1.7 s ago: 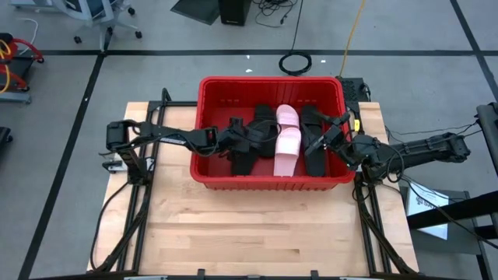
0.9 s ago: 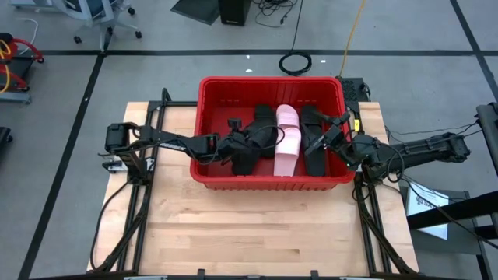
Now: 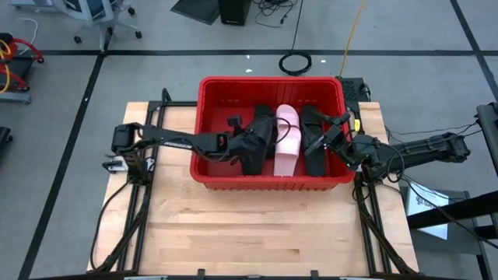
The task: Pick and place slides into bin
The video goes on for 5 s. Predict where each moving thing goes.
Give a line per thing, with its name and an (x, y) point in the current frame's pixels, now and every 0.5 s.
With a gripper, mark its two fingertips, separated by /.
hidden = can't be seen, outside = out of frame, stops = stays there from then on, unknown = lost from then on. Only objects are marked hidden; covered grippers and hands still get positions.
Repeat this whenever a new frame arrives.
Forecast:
left gripper: (263, 148)/(261, 152) (268, 150)/(266, 155) (271, 157)/(269, 162) (269, 156)/(267, 163) (271, 152)/(264, 166) (271, 148)/(263, 163) (260, 138)/(249, 153) (243, 125)/(232, 142) (210, 109)/(209, 129) (203, 117)/(208, 132) (193, 128)/(199, 142)
right gripper: (313, 113)/(305, 154) (313, 113)/(305, 154) (313, 113)/(305, 154) (313, 113)/(305, 154) (313, 113)/(305, 154) (312, 113)/(305, 154) (307, 118)/(299, 144) (303, 123)/(295, 137) (303, 122)/(296, 137) (304, 123)/(296, 138) (309, 121)/(302, 135)

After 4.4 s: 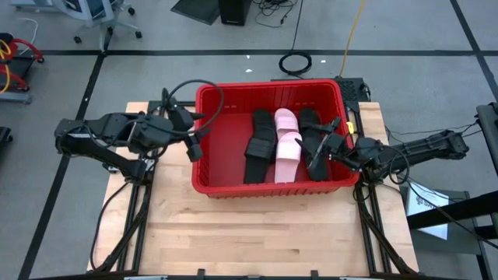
left gripper: (205, 115)/(210, 130) (195, 126)/(201, 140) (185, 131)/(188, 144) (174, 135)/(175, 148) (171, 146)/(169, 159) (174, 143)/(173, 155) (178, 140)/(179, 151) (182, 140)/(182, 150) (184, 141)/(185, 152) (186, 143)/(187, 154) (188, 145)/(189, 156)
right gripper: (303, 124)/(295, 138) (308, 122)/(301, 136) (319, 123)/(314, 137) (331, 125)/(329, 139) (336, 126)/(336, 140) (338, 126)/(338, 139) (340, 127)/(340, 140) (340, 129)/(341, 143) (341, 131)/(343, 145) (343, 133)/(346, 147) (343, 136)/(345, 151)

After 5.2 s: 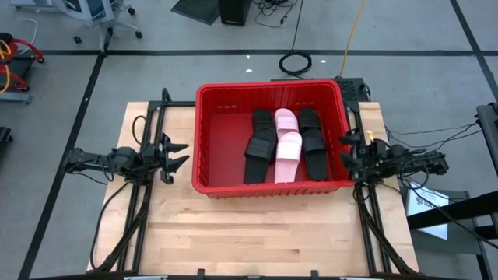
right gripper: (338, 138)/(339, 153) (329, 143)/(328, 159) stops

